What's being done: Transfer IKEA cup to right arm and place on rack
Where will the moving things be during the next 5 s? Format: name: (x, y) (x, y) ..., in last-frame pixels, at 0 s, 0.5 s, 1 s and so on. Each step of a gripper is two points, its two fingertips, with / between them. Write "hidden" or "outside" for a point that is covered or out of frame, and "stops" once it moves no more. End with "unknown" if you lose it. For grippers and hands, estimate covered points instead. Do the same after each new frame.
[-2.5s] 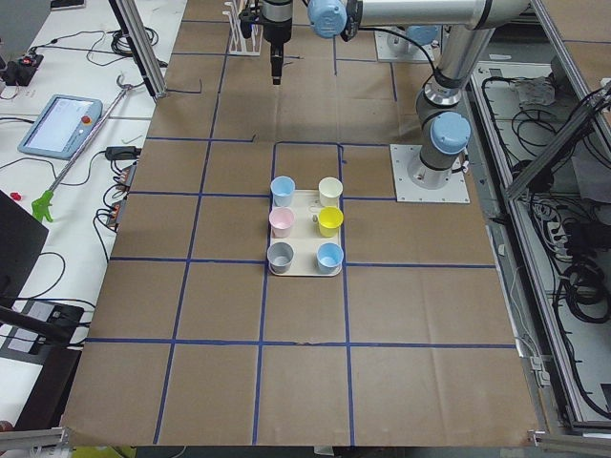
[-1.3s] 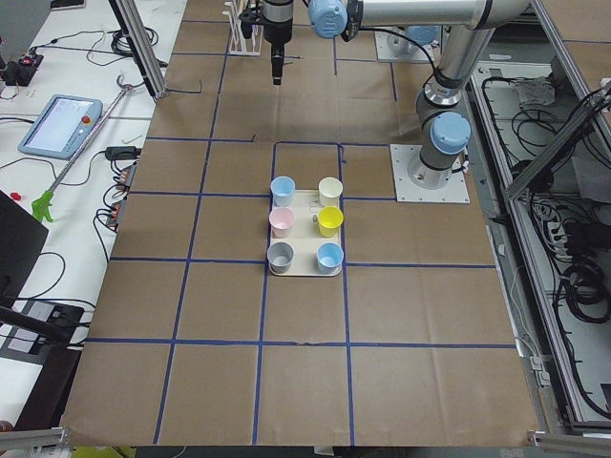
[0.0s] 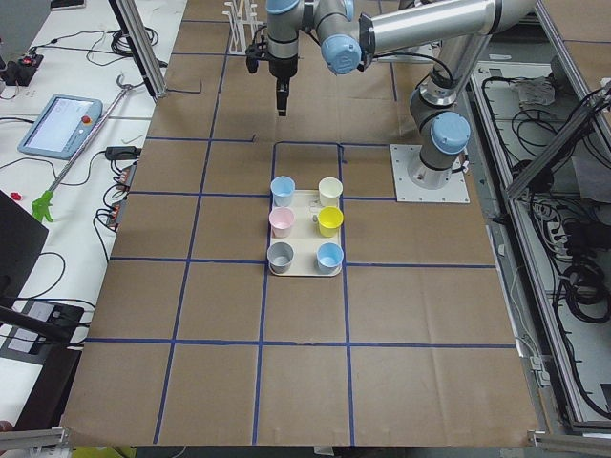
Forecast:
light blue cup: (283, 191) (283, 191) (283, 191) (283, 191) (283, 192) (283, 194) (273, 182) (262, 164) (247, 129) (233, 94) (221, 62)
robot's left gripper: (283, 118)/(285, 98) (290, 160)/(290, 138) (287, 183)/(287, 162) (287, 192)/(287, 170) (288, 193)/(288, 173) (286, 188)/(286, 180) (277, 180)/(277, 179) (263, 150)/(263, 150) (247, 124)/(247, 123) (227, 84)/(227, 84) (231, 53)/(232, 52)
robot's right gripper: outside outside outside outside outside outside outside outside (285, 4)/(294, 10) (281, 0)/(291, 13) (274, 8)/(284, 25)

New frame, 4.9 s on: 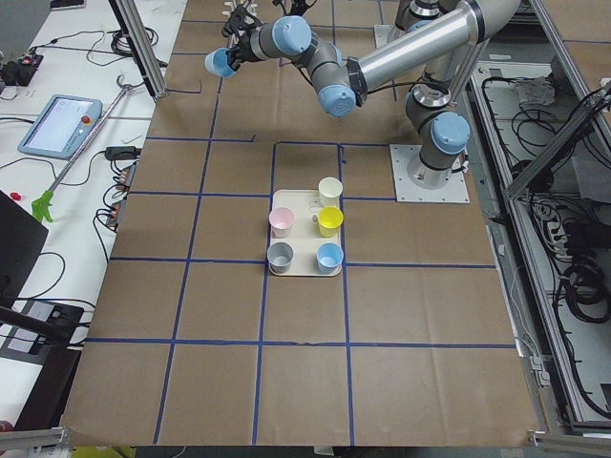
light blue cup: (220, 63) (229, 57) (239, 50) (247, 44) (250, 42) (253, 40) (254, 39) (254, 40) (251, 35) (243, 21) (235, 8)
robot's left gripper: (229, 55)/(230, 54) (246, 41)/(247, 40) (253, 43)/(254, 42) (259, 41)/(259, 41) (265, 37)/(265, 37) (265, 37)/(266, 36) (265, 36)/(266, 36) (265, 37)/(266, 36) (264, 37)/(266, 36) (258, 41)/(273, 31) (251, 46)/(272, 32)
robot's right gripper: (275, 7)/(285, 24) (274, 13)/(283, 30) (277, 17)/(287, 35) (271, 16)/(282, 36) (259, 23)/(271, 42) (251, 27)/(263, 46) (247, 30)/(260, 49) (247, 33)/(258, 48) (247, 34)/(256, 47) (246, 32)/(255, 45) (230, 4)/(236, 16)

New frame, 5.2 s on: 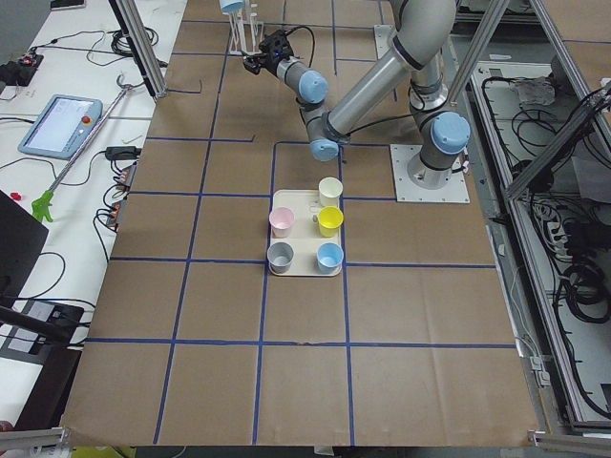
light blue cup: (231, 2) hidden hidden hidden hidden (228, 14) (228, 17) stops
robot's left gripper: (244, 53)/(265, 38) (224, 77)/(241, 57) (208, 88)/(217, 64) (234, 82)/(237, 62) (278, 83)/(279, 62) (298, 107)/(298, 86) (320, 154)/(317, 132) (332, 167)/(329, 145) (329, 179)/(328, 159) (330, 189)/(330, 169) (335, 196)/(335, 176)
robot's right gripper: outside outside outside (214, 1)/outside (221, 10)/(222, 2) (223, 11)/outside outside outside outside/(263, 5) outside/(278, 3) outside/(278, 3)

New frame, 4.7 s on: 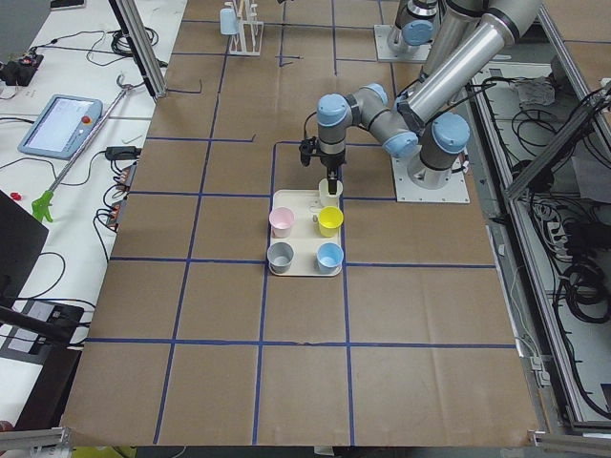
cream cup: (330, 192) (326, 192) (321, 192) (303, 174) (268, 137) (252, 111) (242, 89) (232, 68) (233, 55) (239, 48) (244, 44)
robot's left gripper: (333, 193)/(333, 173) (335, 195)/(335, 178) (330, 187)/(330, 186) (305, 169)/(305, 168) (270, 129)/(270, 128) (234, 92)/(234, 91) (224, 66)/(225, 66) (236, 60)/(237, 60) (243, 49)/(244, 49) (247, 43)/(247, 43) (258, 43)/(258, 43)

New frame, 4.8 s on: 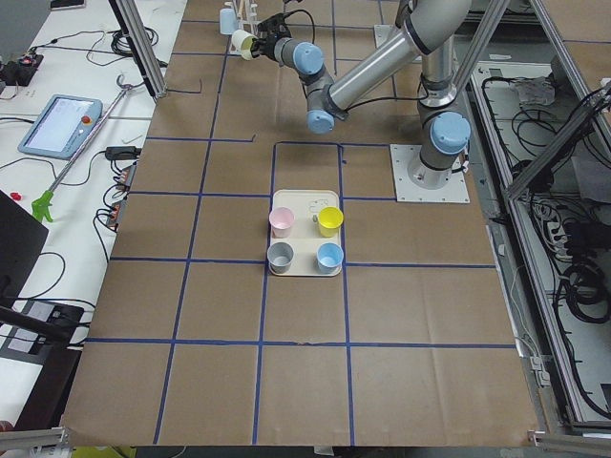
robot's left gripper: (254, 42)/(255, 41) (258, 45)/(259, 45) (258, 45)/(259, 45) (258, 45)/(259, 45) (258, 45)/(259, 45) (258, 45)/(259, 45) (258, 45)/(259, 45) (258, 44)/(259, 44) (258, 44)/(259, 44) (252, 48)/(266, 39) (250, 53)/(270, 41)
robot's right gripper: outside/(284, 3) outside/(283, 18) (262, 16)/(274, 34) (254, 28)/(267, 45) (248, 33)/(262, 50) (244, 37)/(257, 53) (243, 40)/(257, 56) (243, 43)/(257, 57) (244, 45)/(255, 57) (244, 45)/(255, 57) (241, 40)/(251, 52)

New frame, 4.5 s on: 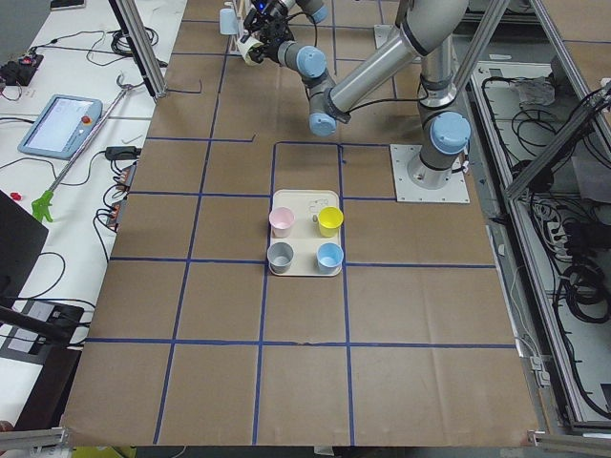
cream cup: (249, 50) (241, 35) (233, 20) (228, 12) hidden hidden hidden hidden (232, 2) stops
robot's left gripper: (251, 48)/(266, 39) (250, 54)/(270, 41) (247, 68)/(265, 53) (227, 86)/(240, 67) (232, 83)/(237, 61) (261, 80)/(263, 60) (268, 87)/(270, 68) (270, 86)/(271, 67) (276, 91)/(277, 72) stops
robot's right gripper: (244, 45)/(255, 57) (241, 40)/(251, 52) (230, 21)/(237, 32) outside outside outside outside outside outside outside outside

